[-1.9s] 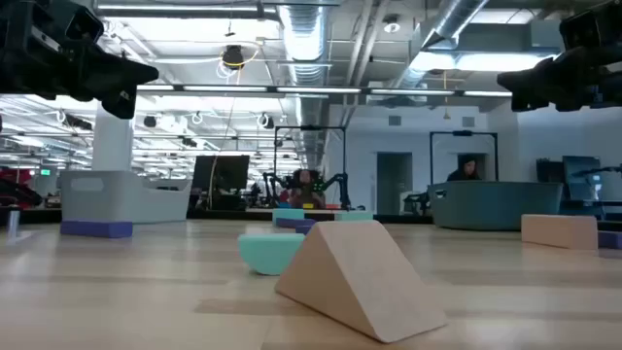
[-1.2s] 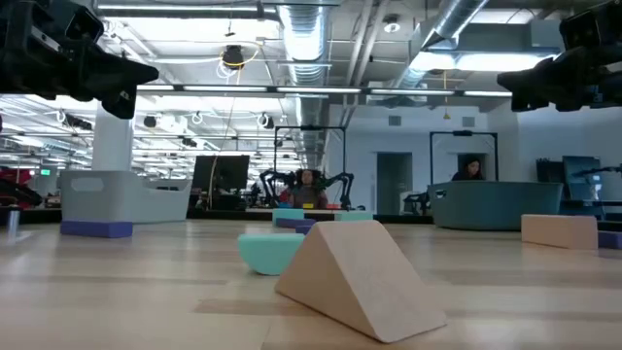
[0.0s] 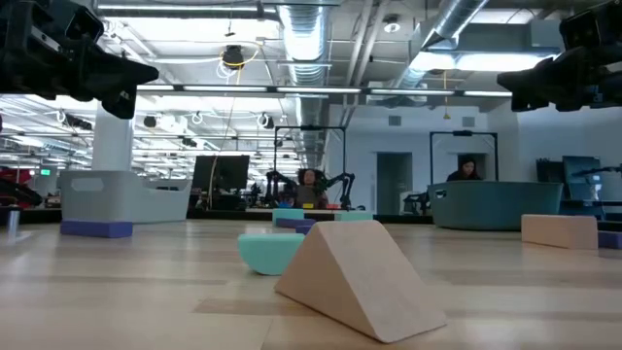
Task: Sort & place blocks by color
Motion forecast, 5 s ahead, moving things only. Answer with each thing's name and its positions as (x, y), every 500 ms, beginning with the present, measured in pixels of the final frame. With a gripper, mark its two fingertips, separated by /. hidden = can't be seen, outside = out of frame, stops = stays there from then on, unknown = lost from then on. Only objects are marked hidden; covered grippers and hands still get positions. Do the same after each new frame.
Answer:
mint green triangular block: (288, 217) (288, 217) (288, 217) (288, 217) (288, 217) (288, 217) (288, 217) (288, 217) (288, 217) (281, 217) (273, 217)
robot's left gripper: (156, 78)/(156, 78) (171, 73)/(171, 73) (165, 89)/(165, 89) (169, 80)/(169, 80) (169, 88)/(171, 74) (197, 113)/(204, 99) (263, 143)/(276, 131) (286, 191)/(303, 187) (286, 192)/(303, 190) (276, 214)/(292, 214) (266, 219)/(278, 221)
robot's right gripper: (504, 82)/(501, 83) (501, 85)/(498, 86) (491, 92)/(489, 91) (484, 74)/(482, 77) (470, 63)/(470, 66) (439, 52)/(439, 53) (450, 59)/(450, 60) (447, 59)/(454, 82) (453, 78)/(468, 107) stops

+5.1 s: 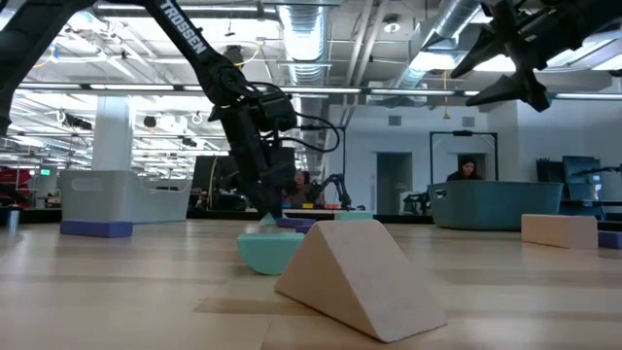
mint green triangular block: (271, 217) (304, 193) (359, 149) (397, 140) (412, 168) (427, 195) (400, 214) (391, 219) (391, 219) (394, 219) (400, 219)
robot's left gripper: (269, 219)/(278, 220) (296, 203)/(300, 202) (366, 134)/(371, 129) (429, 127)/(436, 122) (447, 160)/(455, 156) (441, 166)/(453, 160) (430, 157)/(439, 152) (390, 193)/(404, 187) (382, 207)/(398, 206) (386, 210)/(400, 212) (401, 210)/(411, 212)
robot's right gripper: (449, 75)/(464, 103) (443, 43)/(453, 76) (459, 8)/(467, 42) outside/(481, 33) (472, 2)/(481, 35) (466, 4)/(476, 36) (455, 10)/(467, 41) (447, 16)/(461, 45) (437, 19)/(452, 48) (433, 24)/(449, 51) (433, 24)/(449, 51)

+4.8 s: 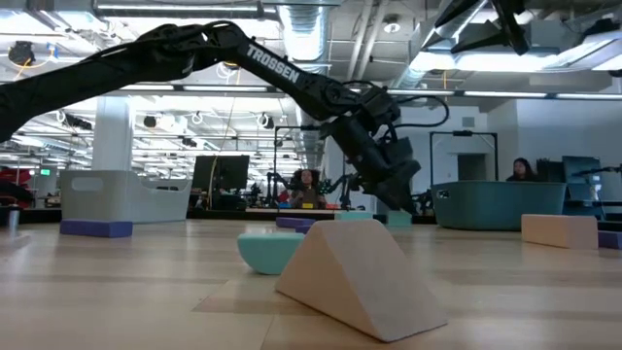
mint green triangular block: (398, 219) (403, 219) (413, 220) (418, 221) (422, 220) stops
robot's left gripper: (400, 210)/(412, 212) (404, 210)/(408, 211) (404, 222)/(404, 222) (407, 206)/(411, 206) (420, 220)/(439, 216) (420, 214)/(441, 213) (420, 194)/(433, 190) (426, 187)/(427, 187) (422, 199)/(422, 199) (389, 136)/(389, 136) (357, 99)/(357, 99)
robot's right gripper: (433, 24)/(449, 51) (433, 24)/(449, 51) (433, 24)/(448, 51) (434, 19)/(448, 47) (434, 20)/(448, 48) (434, 19)/(448, 47) (436, 23)/(450, 51) (437, 21)/(451, 50) (438, 21)/(452, 50) (436, 103)/(453, 113) (412, 171)/(413, 171)

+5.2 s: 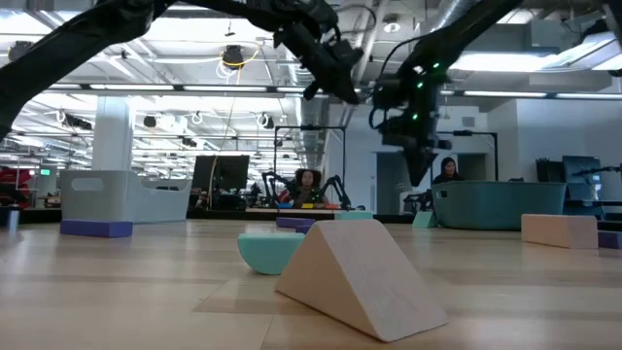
mint green triangular block: (424, 220) (425, 220) (411, 221) (411, 221) (411, 221) (411, 221) (411, 221) (404, 221) (401, 221) (410, 213) (452, 105)
robot's left gripper: (357, 103)/(357, 103) (358, 105)/(358, 105) (354, 83)/(354, 83) (337, 92)/(337, 92) (367, 146)/(377, 140) (386, 192)/(405, 186) (397, 202)/(417, 196) (391, 221)/(414, 216) (395, 222)/(408, 219) (409, 210)/(420, 206) (451, 109)/(460, 102)
robot's right gripper: (410, 186)/(411, 186) (423, 212)/(423, 212) (400, 197)/(400, 197) (388, 126)/(389, 126) (426, 67)/(427, 69) (442, 60)/(444, 62) (462, 54)/(465, 59) (471, 30)/(475, 37) (484, 14)/(486, 22) (489, 3)/(491, 12) outside

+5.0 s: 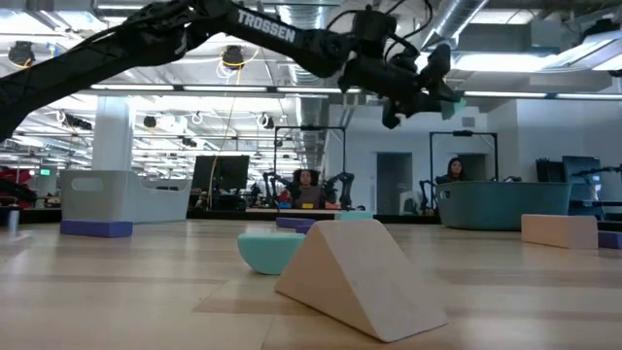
mint green triangular block: (452, 105) (461, 157) hidden hidden hidden hidden hidden hidden hidden hidden hidden
robot's left gripper: (451, 109)/(460, 102) (455, 142)/(468, 133) (437, 109)/(449, 97) (393, 110)/(398, 106) (359, 103)/(364, 97) (376, 79)/(380, 71) (333, 134)/(341, 119) (341, 161)/(347, 147) (347, 212)/(357, 208) (342, 229)/(350, 229) (347, 235)/(354, 237)
robot's right gripper: outside outside outside outside/(468, 3) (445, 4)/(447, 8) outside outside outside outside stops

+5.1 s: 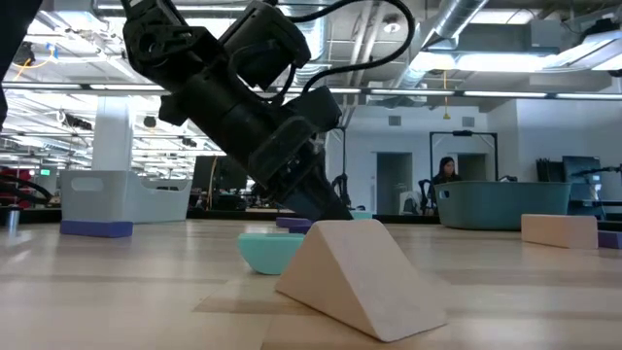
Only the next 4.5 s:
mint green cube block: (354, 226) (384, 166) (392, 125) (399, 84) (387, 77) (429, 98) (443, 124) (457, 147) (464, 177) hidden
robot's left gripper: (350, 233)/(355, 234) (381, 170)/(388, 163) (409, 111)/(416, 104) (397, 90)/(403, 83) (384, 82)/(389, 76) (432, 94)/(436, 89) (442, 133)/(446, 127) (454, 142)/(461, 138) (457, 145)/(471, 137) (447, 105)/(457, 94)
robot's right gripper: outside outside (496, 37)/(497, 40) (484, 21)/(485, 24) (464, 31)/(466, 33) (454, 27)/(456, 30) (451, 39)/(453, 41) (446, 36)/(448, 38) (448, 37)/(450, 40) (455, 27)/(457, 29)

